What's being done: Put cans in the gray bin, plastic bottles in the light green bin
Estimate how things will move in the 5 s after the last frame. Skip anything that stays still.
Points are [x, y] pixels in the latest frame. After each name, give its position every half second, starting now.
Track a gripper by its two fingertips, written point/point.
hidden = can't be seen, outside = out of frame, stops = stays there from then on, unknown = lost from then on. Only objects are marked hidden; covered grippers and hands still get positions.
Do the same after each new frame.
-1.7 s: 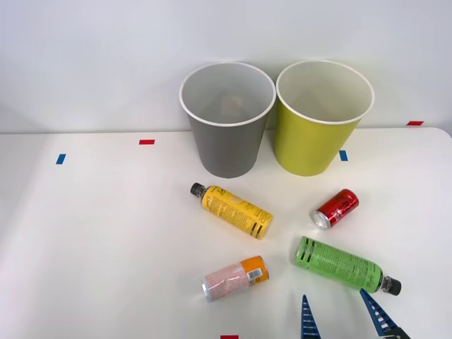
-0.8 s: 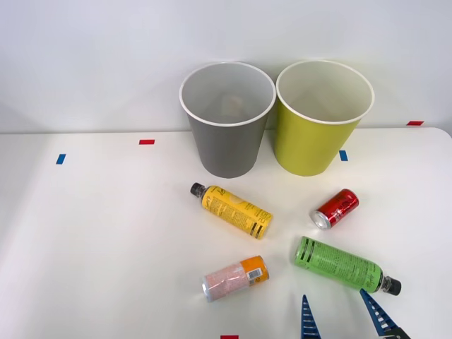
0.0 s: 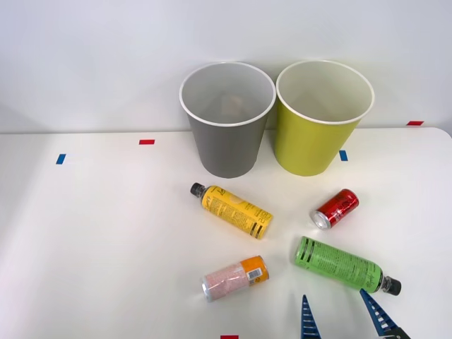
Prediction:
robot's right gripper: [307, 298]/[360, 293] [307, 298]/[360, 293] [307, 298]/[360, 293] [307, 299]/[360, 294] [311, 303]/[365, 294] [316, 293]/[369, 279] [318, 282]/[369, 261] [320, 276]/[367, 250] [324, 286]/[361, 248] [325, 291]/[351, 245] [315, 286]/[340, 242]

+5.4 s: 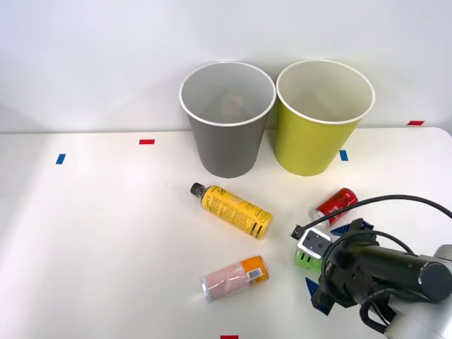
green plastic bottle: [345, 266] [345, 266] [344, 266] [341, 263] [333, 252] [311, 220] [296, 171] [303, 108] [321, 47] [329, 29] [327, 28]
robot's right gripper: [309, 278]/[332, 235] [300, 275]/[322, 234] [307, 271]/[325, 236] [314, 257]/[317, 250] [316, 240]/[319, 236] [290, 207]/[293, 203] [277, 148]/[282, 146] [295, 73]/[301, 71] [317, 11]/[321, 11] outside outside

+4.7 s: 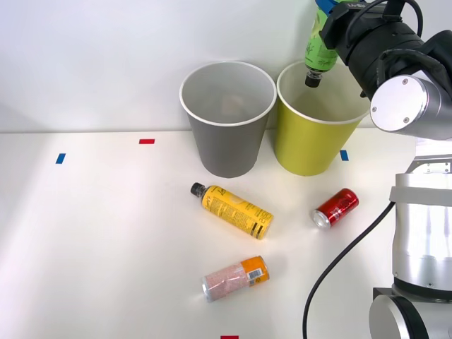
green plastic bottle: [330, 25] [323, 34] [310, 103] [313, 119] [317, 133] [319, 138] stops
robot's right gripper: outside outside [300, 12]/[350, 10] [317, 57]/[372, 52] [336, 130]/[392, 127] [356, 164]/[414, 163] [366, 185]/[427, 186] [377, 202]/[437, 208] [378, 202]/[442, 208] [356, 225]/[416, 228] [347, 274]/[411, 271]

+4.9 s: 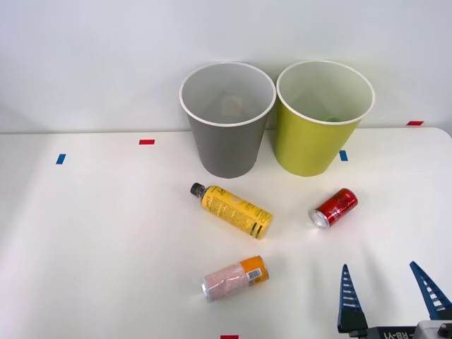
robot's right gripper: [348, 268]/[411, 266] [325, 316]/[385, 311] [320, 324]/[380, 321] stops

